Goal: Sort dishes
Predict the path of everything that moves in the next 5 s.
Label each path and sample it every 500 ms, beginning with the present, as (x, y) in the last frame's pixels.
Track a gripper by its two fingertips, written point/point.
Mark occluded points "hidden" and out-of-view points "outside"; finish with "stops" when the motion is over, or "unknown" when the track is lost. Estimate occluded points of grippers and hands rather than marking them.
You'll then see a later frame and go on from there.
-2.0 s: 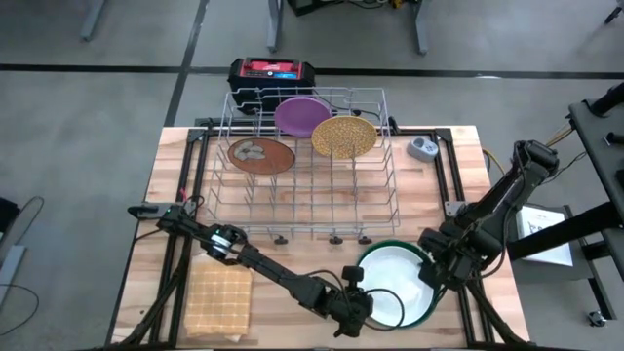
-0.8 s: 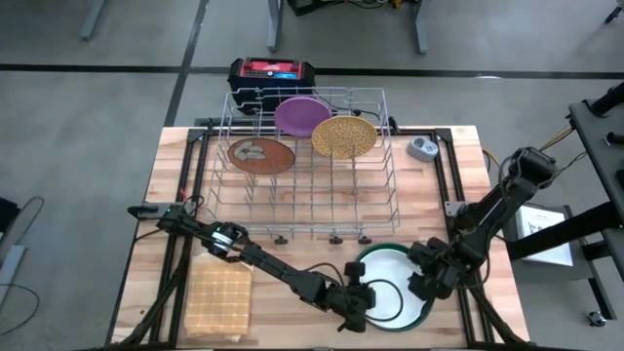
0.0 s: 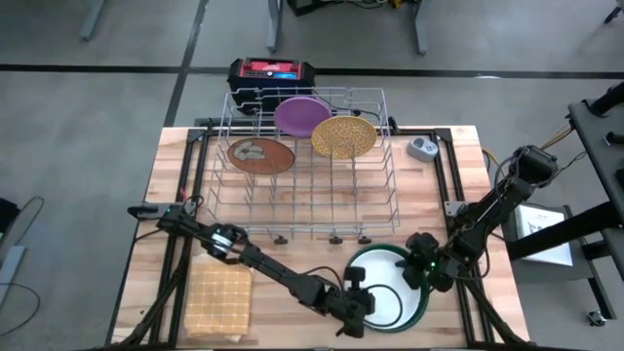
robot's left gripper: (374, 299)/(374, 299) (382, 305)/(382, 305) (388, 294)/(388, 294) (384, 281)/(384, 281) (370, 267)/(372, 271) (367, 265)/(372, 279) (367, 267)/(372, 283) (358, 259)/(363, 275) (363, 260)/(368, 274) (365, 263)/(367, 267) (370, 265)/(371, 269)
robot's right gripper: (398, 262)/(399, 261) (397, 262)/(397, 262) (399, 259)/(399, 259) (396, 258)/(396, 258) (395, 258)/(395, 257) (393, 251)/(393, 251) (393, 251)/(393, 251) (392, 251)/(392, 251) (388, 254)/(388, 254) (388, 254)/(389, 253) (398, 275)/(397, 264)

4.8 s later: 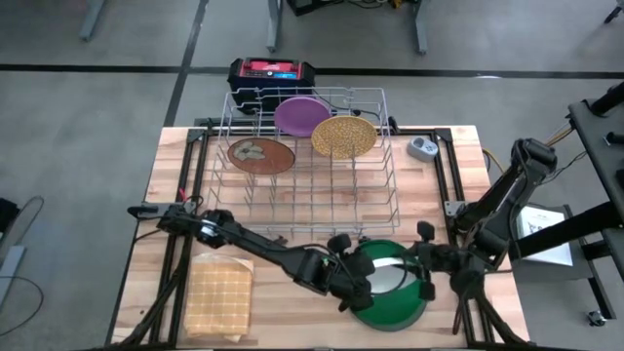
white plate: (384, 276) (390, 278) (390, 279) (387, 277) (381, 228) (369, 193) (354, 164) (349, 156) (348, 157) (341, 169) (340, 175)
robot's left gripper: (367, 264)/(368, 269) (372, 264)/(373, 269) (372, 265)/(375, 273) (354, 260)/(358, 276) (310, 268)/(317, 282) (297, 270)/(304, 284) (298, 269)/(303, 279) stops
robot's right gripper: (393, 265)/(393, 257) (398, 280)/(396, 267) (399, 270)/(398, 266) (399, 267)/(399, 263) (400, 219)/(402, 215) (385, 168)/(387, 164) (368, 149)/(370, 145) (363, 150)/(364, 147) (362, 151)/(363, 147) (354, 160)/(355, 157) (349, 167)/(350, 163)

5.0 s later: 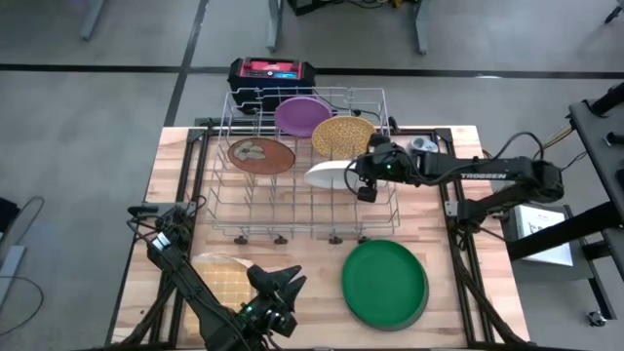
robot's right gripper: (349, 167)/(350, 163) (346, 167)/(349, 157) (345, 160)/(349, 150) (346, 154)/(349, 145) (352, 151)/(355, 142) (381, 158)/(384, 150) (397, 206)/(398, 202) (408, 235)/(409, 230) (407, 243)/(410, 234) (402, 248)/(405, 238) (397, 249)/(399, 244)

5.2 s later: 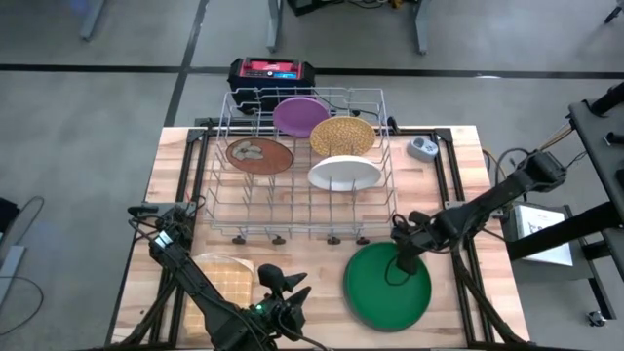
green plate: (388, 286) (395, 293) (401, 302) (386, 274) (359, 233) (322, 191) (287, 174) (255, 186) (245, 188) stops
robot's left gripper: (307, 274)/(310, 286) (307, 274)/(310, 286) (307, 274)/(310, 286) (296, 284)/(300, 297) (278, 279)/(285, 291) (266, 299)/(270, 313) (250, 311)/(256, 326) (234, 332)/(238, 349) (232, 338)/outside (236, 345)/outside (236, 349)/outside
robot's right gripper: (398, 248)/(398, 247) (400, 251)/(400, 251) (406, 261)/(406, 261) (400, 242)/(400, 242) (389, 185)/(389, 185) (358, 141)/(358, 141) (294, 137)/(294, 137) (262, 155)/(262, 155) (257, 168)/(257, 168) (258, 168)/(258, 168) (249, 173)/(249, 173)

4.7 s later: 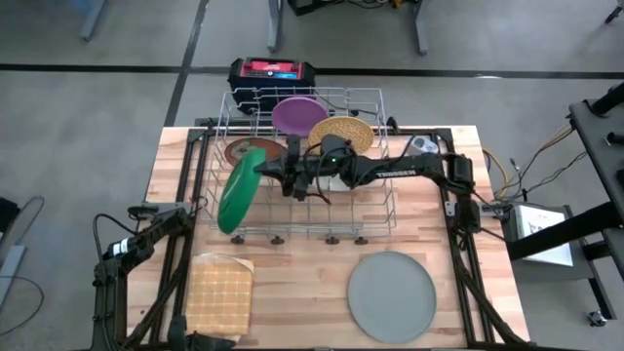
robot's left gripper: (235, 345)/outside outside outside outside outside outside (231, 349)/outside (231, 323)/(238, 339) (217, 246)/(223, 264) (236, 229)/(241, 246) (255, 240)/(260, 255)
robot's right gripper: (254, 171)/(254, 171) (248, 176)/(248, 176) (248, 183)/(247, 180) (241, 172)/(241, 163) (239, 172)/(237, 161) (244, 172)/(243, 155) (249, 172)/(251, 149) (258, 177)/(258, 153) (286, 167)/(285, 142) (340, 181)/(338, 156) (369, 183)/(371, 158)

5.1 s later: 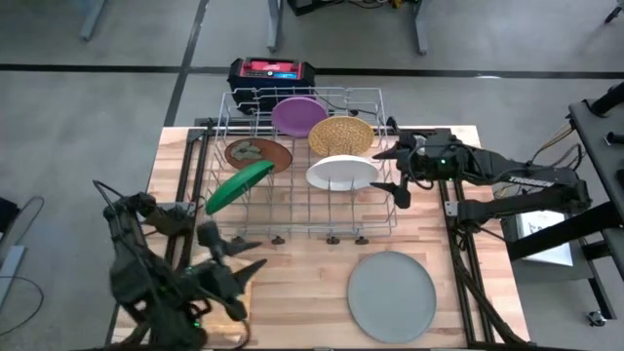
robot's left gripper: (262, 243)/(266, 258) (264, 226)/(269, 238) (248, 196)/(254, 206) (244, 187)/(251, 197) (243, 175)/(249, 185) (241, 175)/(246, 186) (240, 173)/(246, 183) (244, 170)/(248, 183) (246, 162)/(249, 175) (259, 171)/(260, 185) (266, 171)/(268, 185)
robot's right gripper: (370, 183)/(373, 158) (371, 185)/(373, 161) (371, 185)/(373, 161) (371, 185)/(373, 161) (371, 186)/(373, 161) (371, 186)/(373, 162) (371, 186)/(373, 162) (386, 178)/(391, 154) (403, 213)/(406, 196) (409, 251)/(411, 236) (395, 303)/(396, 286)

